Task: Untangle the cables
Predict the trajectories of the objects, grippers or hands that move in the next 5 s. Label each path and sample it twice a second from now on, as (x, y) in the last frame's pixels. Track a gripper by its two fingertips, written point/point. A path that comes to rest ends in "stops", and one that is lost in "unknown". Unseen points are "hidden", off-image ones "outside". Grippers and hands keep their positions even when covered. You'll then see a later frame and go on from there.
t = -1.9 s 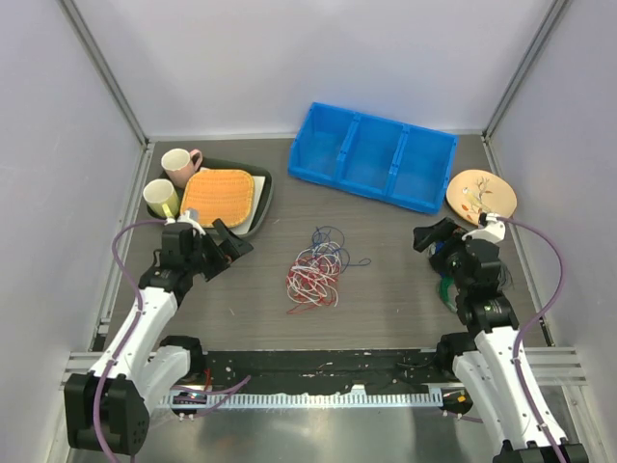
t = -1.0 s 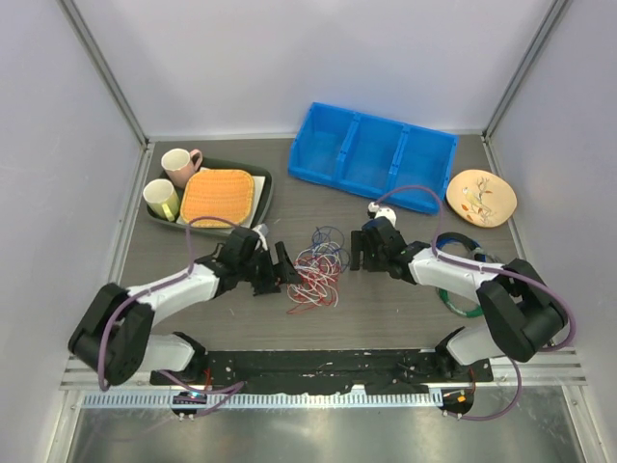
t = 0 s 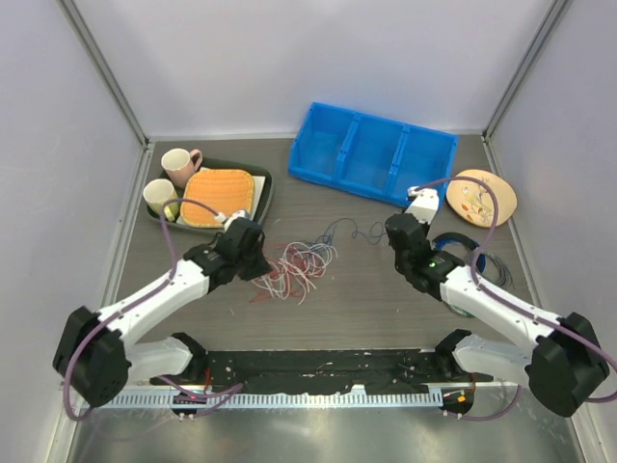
blue cable: (344, 233) hidden (410, 176) (394, 152) (420, 173) (424, 174) (421, 179) stops
blue cable: (313, 252) (279, 266) (263, 273) (269, 273) (273, 274) (273, 274) (273, 274) (273, 274) (273, 274) (273, 274) (372, 224)
red cable: (298, 264) (249, 273) (228, 276) (243, 270) stops
red cable: (284, 273) (231, 283) (214, 286) (236, 282) (241, 279) (241, 279) (241, 279) (241, 279) (241, 279) (241, 279) (229, 284)
red cable: (281, 278) (227, 288) (211, 291) (233, 287) (238, 284) (238, 284) (238, 284) (238, 284) (238, 284) (238, 284) (228, 287)
white cable: (303, 267) (248, 280) (228, 282) (245, 275) (250, 276) stops
white cable: (287, 276) (231, 288) (216, 289) (239, 280) (246, 280) (246, 280) (246, 280) (246, 280) (246, 280) (246, 280) (238, 282)
robot's left gripper: (268, 268)/(268, 267) (180, 283)/(181, 282) (191, 282)/(192, 281) (232, 273)/(233, 272) (241, 268)/(241, 267) (241, 268)/(242, 268) (243, 268)/(244, 268) (242, 271)/(243, 271) (242, 274)/(243, 273) (241, 273)/(241, 273) (218, 276)/(219, 275)
robot's right gripper: (405, 224)/(405, 224) (494, 169)/(495, 169) (514, 136)/(515, 136) (451, 103)/(452, 104) (455, 88)/(456, 88) (453, 106)/(454, 106) (414, 119)/(447, 125) (295, 263)/(313, 240) (274, 286)/(284, 264) (279, 287)/(282, 279) (348, 229)/(349, 229)

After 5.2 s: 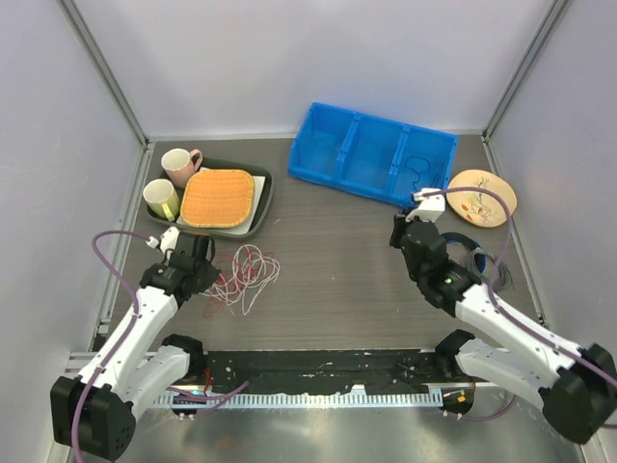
blue cable: (409, 205) (413, 192) hidden (416, 180) stops
red cable: (247, 271) (251, 269) (254, 269) (258, 267) (276, 270) (281, 266) (304, 250) (351, 244) (358, 248) (365, 255) (366, 255)
red cable: (225, 286) (234, 281) (240, 279) (248, 277) (267, 280) (264, 278) (253, 271) (253, 246) (254, 247) (287, 260) (287, 260)
red cable: (225, 288) (232, 286) (238, 284) (247, 281) (265, 284) (264, 281) (259, 271) (275, 249) (282, 254) (308, 267) (308, 267)
white cable: (251, 273) (254, 272) (257, 272) (261, 274) (276, 279) (277, 278) (284, 269) (303, 267) (306, 273) (317, 275) (317, 275)
white cable: (235, 283) (242, 281) (247, 280) (254, 280) (270, 285) (267, 282) (253, 272) (224, 242) (199, 230) (251, 276) (251, 276)
robot's left gripper: (212, 277)/(212, 276) (226, 273)/(227, 272) (235, 270)/(236, 270) (250, 270)/(251, 269) (271, 275)/(272, 275) (267, 273)/(268, 272) (216, 267)/(217, 267) (170, 230)/(171, 229) (149, 232)/(154, 226) (237, 253)/(267, 241) (308, 275)/(339, 279)
robot's right gripper: (396, 217)/(396, 217) (406, 194)/(406, 194) (410, 154)/(431, 160) (333, 213)/(361, 205) (293, 261)/(317, 253) (283, 258)/(285, 257) (337, 243)/(337, 243) (399, 242)/(399, 242) (420, 248)/(420, 248) (399, 245)/(400, 245) (394, 247)/(394, 247)

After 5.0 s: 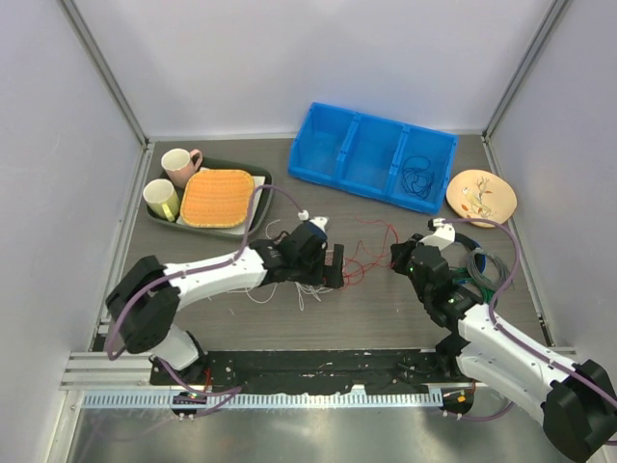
red cable: (366, 255) (366, 255) (367, 254) (362, 257) (360, 260) (366, 251) (363, 219) (346, 188) (334, 206) (334, 210) (354, 206)
red cable: (287, 260) (287, 260) (282, 260) (256, 258) (233, 258) (232, 268) (234, 276) (232, 282) (236, 280) (241, 274) (242, 273)
red cable: (308, 267) (308, 267) (301, 266) (262, 262) (226, 261) (215, 277) (216, 290) (218, 297) stops
white cable: (317, 275) (317, 275) (309, 274) (262, 272) (219, 274) (204, 288) stops
white cable: (251, 276) (251, 276) (249, 275) (241, 270) (232, 268) (227, 278) stops
robot's left gripper: (311, 277)/(342, 281) (315, 285)/(335, 288) (317, 282)/(325, 283) (280, 271)/(281, 271) (164, 252)/(164, 251) (198, 258)/(199, 257) (222, 261)/(248, 248) (271, 252)/(303, 256) (326, 211)/(354, 223) (298, 198)/(299, 198) (211, 214)/(212, 214)
robot's right gripper: (394, 247)/(395, 247) (399, 248)/(399, 248) (401, 249)/(401, 249) (413, 252)/(413, 252) (436, 261)/(436, 261) (437, 256)/(437, 256) (405, 184)/(406, 184) (374, 158)/(375, 158) (353, 176)/(354, 176) (351, 184)/(352, 184) (384, 164)/(384, 164)

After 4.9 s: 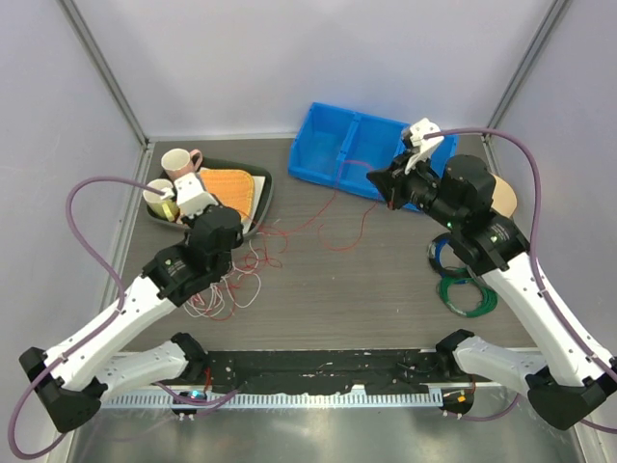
red cable: (336, 211) (430, 182) (421, 183) (372, 129) (378, 136) (363, 149) hidden (370, 161) stops
red cable: (243, 271) (237, 280) (237, 282) (237, 282) (237, 282) (237, 282) (237, 276) (236, 248) (236, 246) (235, 246) (277, 227)
white cable: (206, 292) (206, 292) (206, 292) (206, 292) (206, 292) (206, 292) (206, 292) (206, 292) (206, 292) (206, 292) (218, 287)
white cable: (229, 280) (229, 280) (229, 280) (229, 280) (229, 280) (229, 280) (229, 280) (229, 280) (229, 280) (229, 280) (245, 274)
robot's left gripper: (222, 207)/(223, 206) (174, 245)/(175, 244) (193, 250)/(194, 250) (210, 246)/(210, 245) (211, 245)/(212, 245) (213, 244)/(213, 244) (232, 237)/(233, 237) (235, 181)/(236, 181) (230, 173)/(230, 172) (224, 177)/(225, 177) (206, 242)/(231, 221)
robot's right gripper: (371, 173)/(371, 172) (468, 154)/(469, 154) (456, 144)/(456, 144) (405, 90)/(405, 90) (392, 99)/(392, 99) (387, 111)/(391, 112) (320, 173)/(340, 154) (278, 222)/(287, 194) (247, 268)/(252, 240) (242, 251)/(243, 248) (280, 186)/(280, 185)

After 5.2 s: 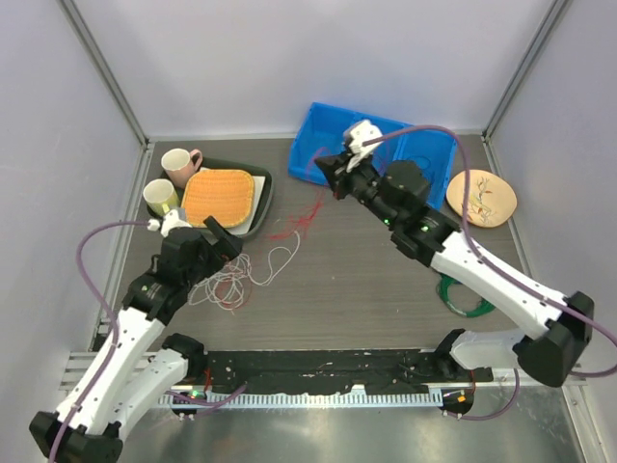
red cable: (300, 217) (330, 246) (331, 246) (336, 242) (370, 218) (405, 194) (368, 146) (371, 152) (375, 154) stops
red cable: (233, 287) (254, 284) (255, 284) (253, 283) (242, 282) (230, 281) stops
white cable: (225, 285) (244, 283) (244, 283) (242, 283) (228, 288) (215, 292) stops
white cable: (253, 271) (271, 276) (271, 276) (269, 276) (252, 276) (235, 276) stops
robot's left gripper: (215, 260)/(241, 240) (274, 264)/(302, 261) (265, 252)/(293, 242) (278, 258)/(279, 258) (206, 268)/(207, 268) (214, 271)/(215, 271) (216, 265)/(217, 265) stops
robot's right gripper: (315, 160)/(316, 160) (334, 170)/(334, 170) (337, 173)/(337, 173) (343, 169)/(344, 169) (417, 139)/(418, 138) (402, 123)/(402, 123) (396, 66)/(396, 66) (382, 67)/(382, 67) (391, 51)/(392, 51) (399, 79)/(399, 79) (384, 137)/(389, 137)

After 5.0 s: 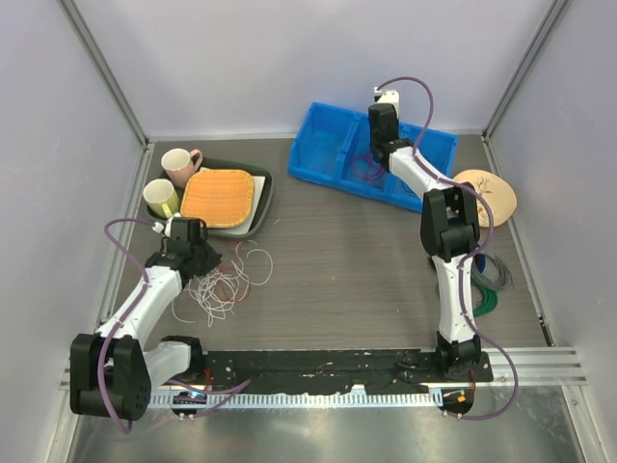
red cable: (229, 281) (236, 273) (267, 250) (298, 228) (291, 217) (285, 209) (292, 190) (338, 158) (377, 130) (376, 129) (384, 125)
white cable: (234, 276) (235, 276) (236, 275) (238, 274) (238, 274) (238, 274) (240, 271) (251, 262) (260, 254) (256, 254) (245, 256)
robot's left gripper: (218, 261)/(218, 260) (237, 253)/(237, 253) (288, 222)/(288, 222) (308, 192)/(309, 192) (299, 186)/(300, 186) (291, 182)/(291, 182) (272, 187)/(275, 188) (231, 254)/(263, 244) (244, 267)/(275, 259) (278, 260)/(289, 259) (227, 251)/(227, 251)
robot's right gripper: (383, 137)/(389, 137) (350, 138)/(374, 131) (306, 215)/(312, 186) (292, 238)/(291, 208) (299, 250)/(294, 220) (291, 271)/(280, 240) (276, 206)/(277, 206) (346, 126)/(347, 126) (363, 77)/(364, 77) (364, 84)/(365, 84) (409, 76)/(409, 76)

